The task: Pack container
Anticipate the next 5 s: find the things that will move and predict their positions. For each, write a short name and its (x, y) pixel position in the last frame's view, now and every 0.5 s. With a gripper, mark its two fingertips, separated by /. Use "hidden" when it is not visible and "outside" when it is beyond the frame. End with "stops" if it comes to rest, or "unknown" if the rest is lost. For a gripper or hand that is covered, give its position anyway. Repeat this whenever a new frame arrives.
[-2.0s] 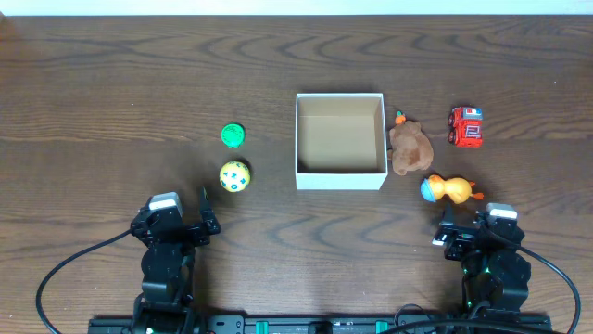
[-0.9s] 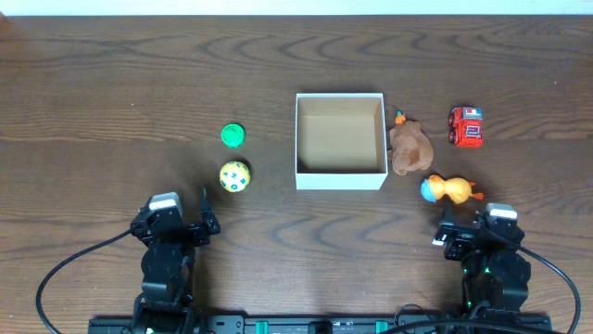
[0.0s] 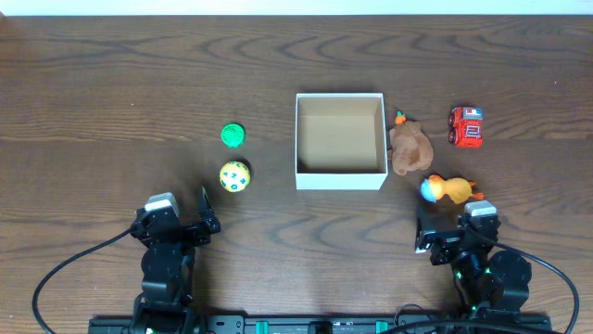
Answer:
brown plush capybara: (410, 146) (410, 146) (410, 146) (410, 146) (409, 146) (384, 95) (323, 112) (311, 124) stops
robot's left gripper: (154, 200)/(200, 190) (143, 178)/(193, 166) (138, 148)/(187, 135) (135, 159)/(181, 143) (139, 175)/(185, 160) stops
robot's right gripper: (419, 208)/(465, 204) (424, 181)/(471, 178) (424, 115)/(469, 118) (395, 136)/(435, 142) (404, 142)/(417, 144) (388, 87)/(403, 87) (320, 110)/(332, 112) (300, 121)/(324, 125) (364, 86)/(397, 95) (466, 96)/(509, 116) (447, 121)/(482, 133)

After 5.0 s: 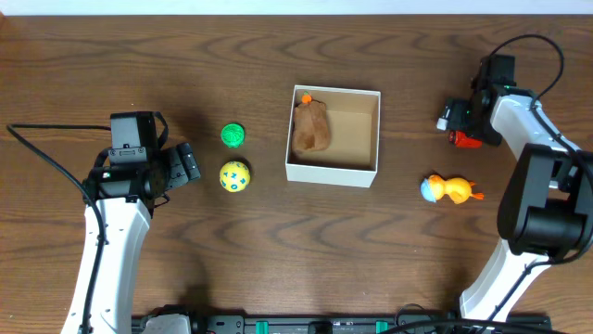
red toy fire truck: (466, 126) (463, 132) (419, 72) (386, 102) (354, 132) (347, 138) stops
orange toy duck with blue cap: (450, 189) (450, 189) (450, 189) (450, 189) (450, 189) (450, 189) (450, 190) (449, 192) (435, 160) (377, 134) (354, 135)
robot's right gripper: (447, 121)/(482, 133) (449, 128)/(475, 137) (398, 82)/(429, 86) (332, 130)/(359, 132) (331, 123)/(368, 123) (386, 86)/(430, 92) (435, 148)/(471, 162) (444, 179)/(459, 188) (444, 148)/(444, 148) (372, 109)/(372, 109) (351, 126)/(351, 126)

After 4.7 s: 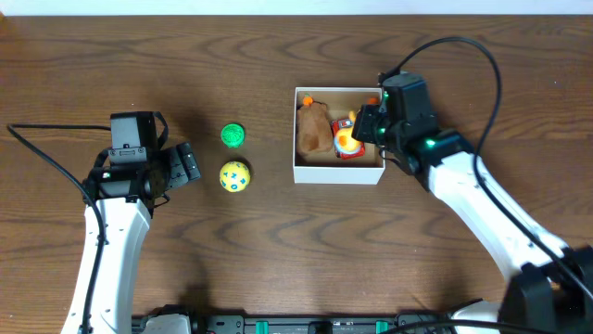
orange toy duck with blue cap: (354, 132) (354, 138) (354, 144) stops
yellow ball with blue marks: (234, 176) (234, 176) (234, 176) (234, 176) (234, 176) (234, 177) (234, 178) (241, 161) (288, 119) (343, 109) (356, 107)
robot's left gripper: (140, 176)/(185, 161) (140, 176)/(185, 161) (140, 176)/(185, 161) (149, 179)/(193, 162) (184, 146)/(226, 135) (202, 157)/(244, 152) (218, 178)/(247, 175) (224, 169)/(237, 168) (294, 117)/(307, 121) (339, 92)/(351, 98) (341, 91)/(377, 111)
robot's right gripper: (360, 113)/(360, 113) (353, 141)/(353, 141) (339, 115)/(373, 119) (416, 111)/(449, 127) (457, 115)/(494, 146) stops

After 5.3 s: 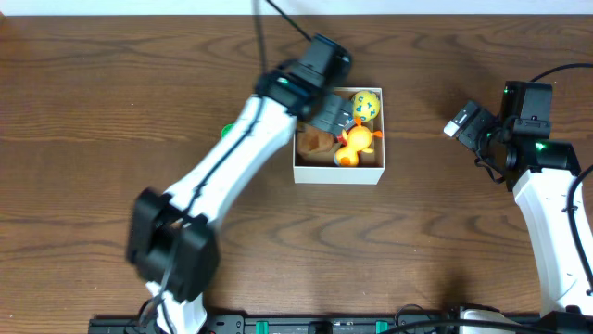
small round green toy: (233, 135) (233, 135) (233, 135) (233, 137) (233, 139) hidden hidden hidden hidden (306, 159) (308, 157)
robot's left gripper: (300, 97)/(341, 117) (206, 104)/(251, 105) (215, 133)/(250, 133) (217, 138)/(247, 138) (222, 136)/(243, 136) (219, 116)/(241, 117) (305, 119)/(326, 127) (321, 131)/(358, 150) (356, 93)/(372, 104) (349, 111)/(360, 119) (345, 100)/(357, 109)

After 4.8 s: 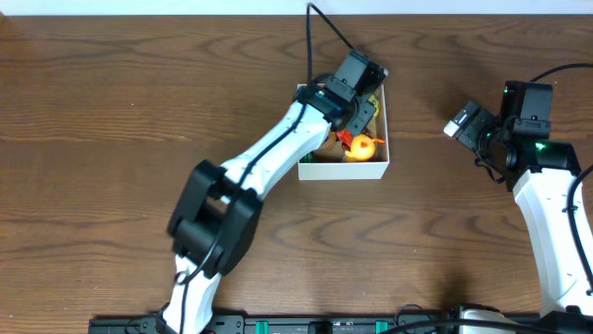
robot's left gripper: (350, 101)/(362, 110) (345, 129)/(357, 137) (350, 146)/(362, 154) (332, 110)/(350, 121) (212, 100)/(262, 115) (213, 99)/(263, 114) (162, 79)/(223, 90) (125, 141)/(187, 143) (158, 194)/(209, 195) (169, 209)/(216, 207) (168, 207)/(215, 206)

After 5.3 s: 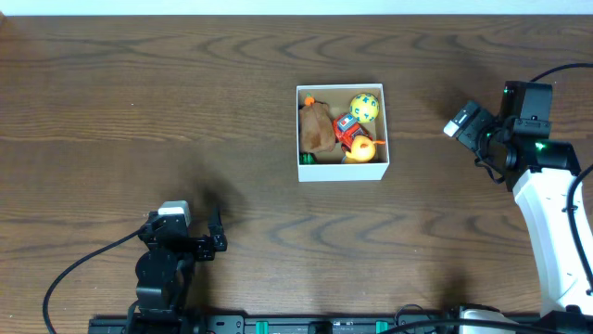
robot's right gripper: (456, 117)/(493, 148) (456, 117)/(493, 148) (474, 105)/(516, 132) (461, 174)/(508, 190) (454, 187)/(498, 202) stops

